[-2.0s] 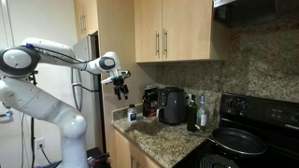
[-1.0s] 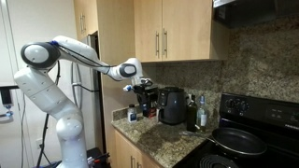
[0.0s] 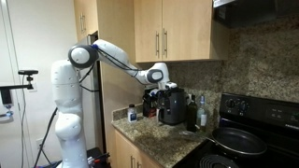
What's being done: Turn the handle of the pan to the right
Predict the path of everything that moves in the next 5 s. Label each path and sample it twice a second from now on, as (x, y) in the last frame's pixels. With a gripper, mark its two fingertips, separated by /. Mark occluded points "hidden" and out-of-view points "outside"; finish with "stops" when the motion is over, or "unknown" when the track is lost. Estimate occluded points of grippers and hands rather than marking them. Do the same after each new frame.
gripper: (169, 114)/(169, 110) (172, 113)/(171, 109) (185, 121)/(182, 115) (187, 125)/(185, 119) (188, 135)/(186, 129) (186, 140)/(184, 134) (186, 144)/(185, 139) (190, 151)/(190, 147) (196, 161)/(198, 156) (208, 154)/(211, 151) (205, 149)/(208, 145)

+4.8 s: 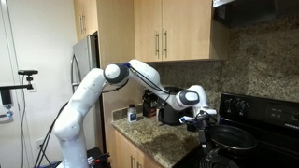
black frying pan: (230, 140) (230, 140) (230, 140) (230, 140) (232, 141) (235, 142) (251, 150) (260, 154) stops
gripper: (207, 153)/(211, 151) (201, 138)/(203, 133) (200, 138)/(202, 133) (199, 139)/(203, 133) (203, 141)/(208, 135) (204, 140)/(210, 134) (215, 145)/(223, 140) (216, 145)/(223, 139) (220, 132)/(230, 124) (219, 135)/(231, 128) (221, 149)/(236, 145)

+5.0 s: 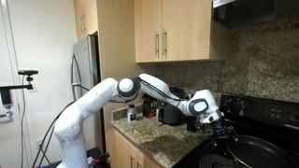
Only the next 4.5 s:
black frying pan: (260, 154) (260, 154) (258, 152) (252, 148) (242, 144) (236, 142) (234, 142) (235, 143) (237, 144) (237, 145)
gripper: (221, 149)/(236, 145) (224, 151)/(233, 149) (230, 151)/(230, 151) (225, 142)/(225, 142) (218, 141)/(218, 141) (212, 141)/(212, 141) (213, 143)/(213, 143) (216, 148)/(216, 148) (217, 148)/(217, 148) (216, 148)/(223, 146)

